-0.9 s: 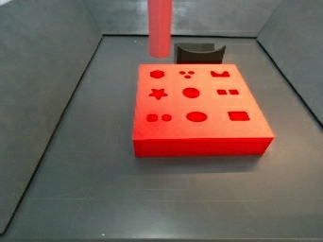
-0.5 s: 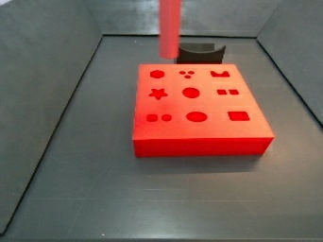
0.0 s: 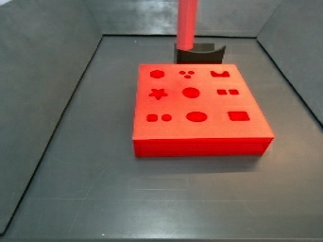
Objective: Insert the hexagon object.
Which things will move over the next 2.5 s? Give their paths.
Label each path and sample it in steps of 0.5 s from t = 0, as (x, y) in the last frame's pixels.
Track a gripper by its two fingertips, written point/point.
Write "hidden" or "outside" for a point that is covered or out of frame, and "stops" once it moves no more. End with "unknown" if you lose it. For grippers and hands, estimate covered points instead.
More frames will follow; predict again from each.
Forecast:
red hexagonal peg: (188, 8) (173, 20) (165, 27) (160, 35) (155, 40) (148, 41)
robot gripper: outside outside (152, 6)/(172, 5) (149, 14)/(170, 13) (144, 22)/(164, 21) (136, 26)/(156, 26)

